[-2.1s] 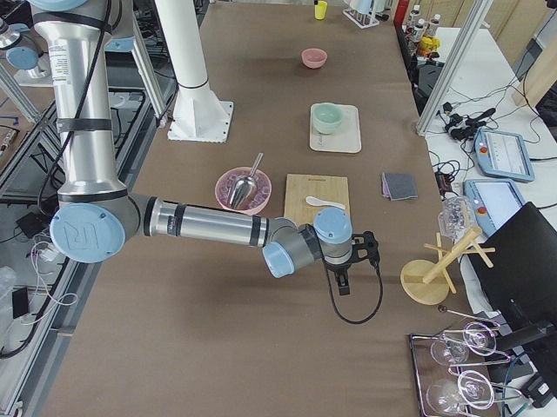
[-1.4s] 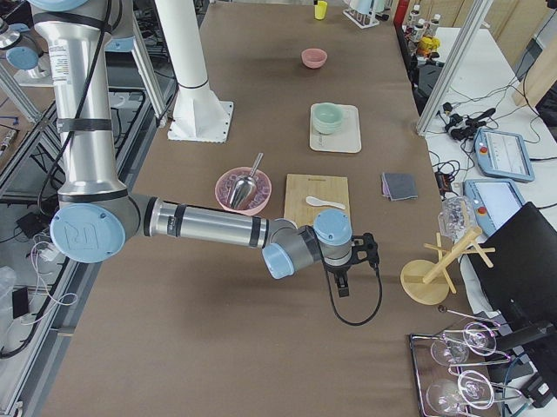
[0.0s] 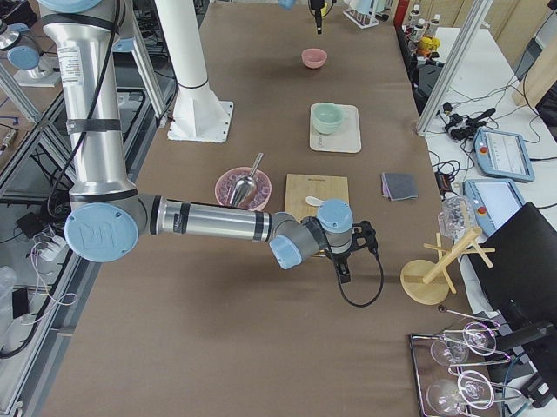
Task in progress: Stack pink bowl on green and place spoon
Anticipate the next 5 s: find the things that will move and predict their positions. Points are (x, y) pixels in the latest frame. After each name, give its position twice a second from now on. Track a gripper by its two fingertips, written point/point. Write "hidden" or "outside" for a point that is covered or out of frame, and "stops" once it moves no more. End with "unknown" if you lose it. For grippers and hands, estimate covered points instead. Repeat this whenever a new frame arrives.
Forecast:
small pink bowl: (314, 58) (314, 58) (314, 59) (314, 59) (323, 61) (330, 70) (331, 79) (330, 88) (329, 96) (329, 101) (328, 105)
white spoon: (324, 203) (324, 203) (324, 203) (324, 203) hidden (324, 203) (324, 203) (324, 203) (325, 199) (333, 174) (340, 149)
robot's left gripper: (316, 29)/(316, 35) (311, 42)/(310, 48) (311, 48)/(311, 53) (311, 52)/(311, 53) (320, 55)/(320, 55) (327, 60)/(327, 61) (325, 72)/(325, 73) (324, 81)/(325, 81) (323, 90)/(323, 91) (324, 93)/(324, 93) (324, 89)/(326, 95)
robot's right gripper: (335, 251)/(343, 277) (335, 250)/(343, 276) (334, 250)/(342, 276) (336, 248)/(344, 273) (345, 224)/(352, 247) (337, 193)/(338, 214) (323, 193)/(323, 211) (322, 200)/(321, 211) (322, 202)/(321, 208) (324, 197)/(324, 204) (337, 170)/(337, 176)

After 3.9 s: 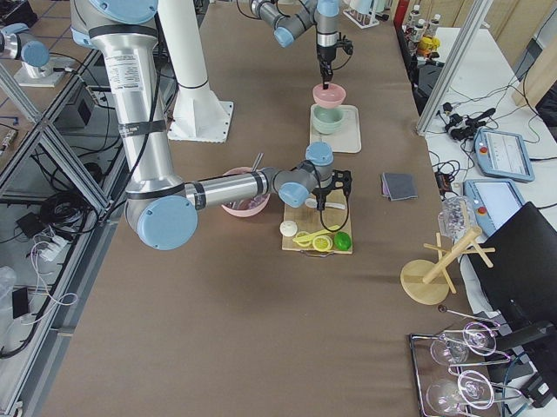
small pink bowl: (329, 96) (329, 100) (328, 104) (328, 108) stops
white spoon: (324, 203) (331, 178) (339, 153) (347, 129) (343, 124) (339, 120) (337, 118) hidden (337, 118) stops
robot's left gripper: (323, 89)/(323, 90) (324, 93)/(324, 93) (324, 92)/(326, 96) (321, 59)/(325, 65) (318, 39)/(320, 45) (318, 38)/(320, 45) (315, 35)/(317, 42) (309, 20)/(308, 28) (311, 5)/(308, 11) (312, 3)/(309, 9) outside/(314, 5)
robot's right gripper: (321, 202)/(321, 208) (323, 199)/(323, 205) (334, 177)/(334, 183) (346, 128)/(344, 134) (338, 103)/(336, 108) (333, 107)/(329, 118) (336, 125)/(331, 144) (344, 186)/(346, 207) (351, 242)/(358, 268) (350, 250)/(359, 277) (350, 251)/(359, 278)

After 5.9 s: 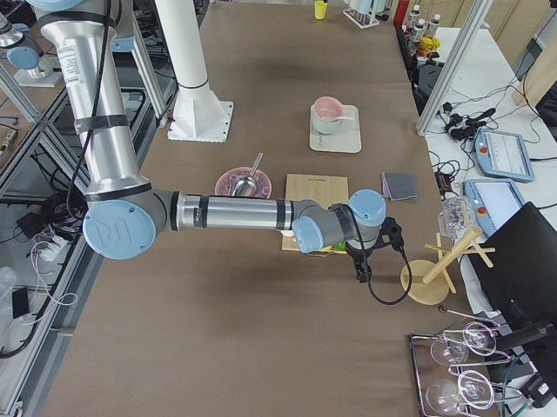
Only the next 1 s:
robot's right gripper: (350, 250)/(359, 277) (354, 241)/(364, 269) (352, 235)/(360, 263)

